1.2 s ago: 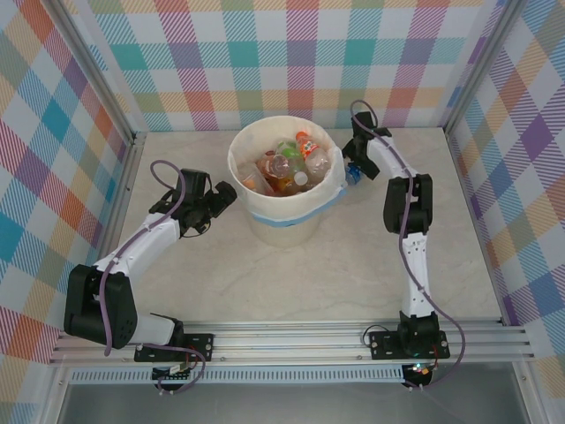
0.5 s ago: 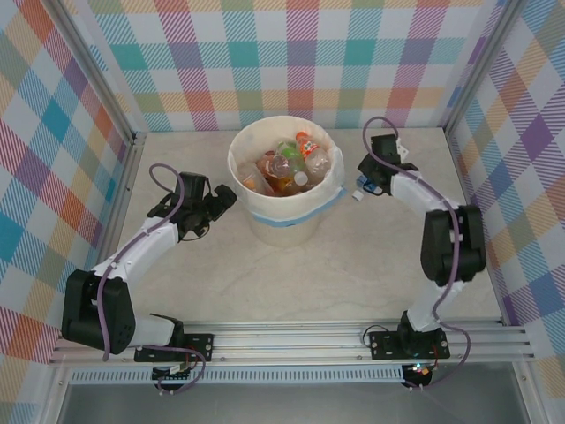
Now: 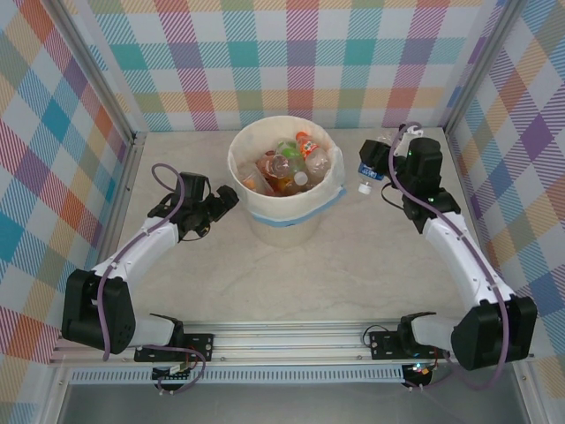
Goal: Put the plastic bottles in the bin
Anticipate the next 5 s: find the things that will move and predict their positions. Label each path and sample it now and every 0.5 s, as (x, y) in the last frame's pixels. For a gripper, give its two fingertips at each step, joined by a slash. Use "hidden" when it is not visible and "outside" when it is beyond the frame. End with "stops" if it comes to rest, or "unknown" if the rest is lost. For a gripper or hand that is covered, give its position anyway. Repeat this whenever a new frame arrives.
clear bottle with blue label: (374, 161) (357, 137) (305, 143) (276, 164) (272, 181) (281, 185) (286, 185) stops
robot's left gripper: (212, 220)/(233, 200) (213, 220)/(234, 200) (213, 220)/(234, 200) (213, 221)/(234, 200) (213, 221)/(234, 200) (220, 219)/(240, 199) (186, 214)/(207, 192) (148, 233)/(177, 218) (172, 221)/(201, 215) (170, 215)/(200, 209) (170, 215)/(200, 209)
robot's right gripper: (365, 143)/(380, 148) (340, 130)/(352, 121) (291, 155)/(295, 133) (268, 182)/(268, 161) (271, 187)/(272, 158) (290, 191)/(308, 158) (379, 195)/(415, 195) (393, 218)/(424, 227) (386, 204)/(416, 210) (378, 209)/(407, 212) (376, 199)/(405, 200)

